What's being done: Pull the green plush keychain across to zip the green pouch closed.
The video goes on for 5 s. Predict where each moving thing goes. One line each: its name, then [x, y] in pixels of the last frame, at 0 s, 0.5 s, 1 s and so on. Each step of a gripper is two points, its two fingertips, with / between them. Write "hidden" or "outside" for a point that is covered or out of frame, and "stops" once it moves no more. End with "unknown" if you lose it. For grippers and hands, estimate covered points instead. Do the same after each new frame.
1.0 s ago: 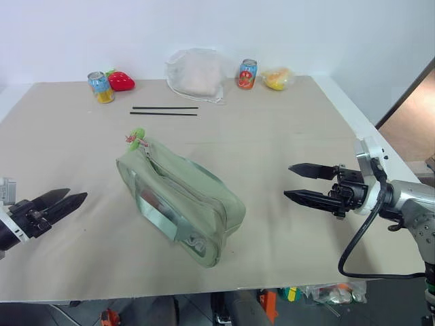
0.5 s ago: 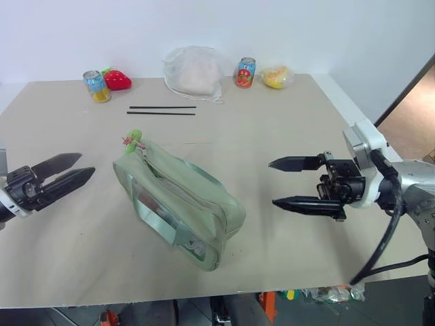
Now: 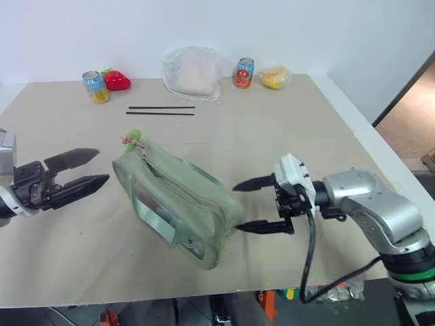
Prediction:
green pouch: [179, 202] [181, 196] [175, 173] [173, 175] [173, 176] [172, 176] [171, 176] [170, 175] stops
green plush keychain: [133, 141] [132, 141] [106, 150] [110, 144] [111, 143] [110, 144] [108, 146] [106, 147] [105, 146] [105, 134] [162, 139]
left gripper: [100, 151]/[110, 176] [98, 163]/[110, 183] [91, 168]/[105, 181] [84, 166]/[97, 180] [75, 163]/[88, 176] [79, 159]/[88, 171] [73, 153]/[78, 161] [67, 148]/[69, 151] [105, 156]/[107, 159] [101, 134]/[104, 139] [157, 133]/[159, 137]
right gripper: [232, 189]/[235, 228] [235, 203]/[233, 206] [233, 151]/[233, 158] [241, 154]/[243, 170] [253, 155]/[255, 181] [244, 168]/[247, 191] [237, 175]/[237, 188] [230, 181]/[228, 185] stops

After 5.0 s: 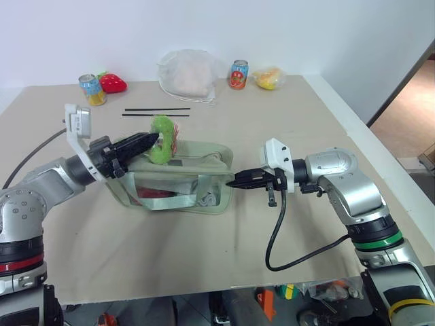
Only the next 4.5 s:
green pouch: [167, 176] [166, 175] [166, 175] [168, 176] [170, 178] [174, 178] [178, 179] [179, 179] [184, 176] [179, 181]
green plush keychain: [162, 139] [162, 141] [162, 141] [164, 142] [164, 143] [169, 144] [177, 146] [177, 147] [254, 128] [254, 196]
left gripper: [157, 133]/[159, 137] [107, 125]/[110, 128] [87, 170]/[92, 174] [112, 175]/[114, 178] [120, 178]/[121, 180] [123, 177]/[124, 180] [127, 178]/[128, 181] [128, 178]/[130, 181] [132, 178]/[133, 181] [128, 180]/[129, 183]
right gripper: [228, 181]/[226, 184] [227, 181]/[225, 184] [227, 181]/[225, 184] [228, 180]/[226, 183] [244, 145]/[240, 158] [251, 102]/[247, 128] [189, 119]/[190, 146] [181, 138]/[179, 146] [254, 122]/[253, 128] [245, 196]/[243, 200]

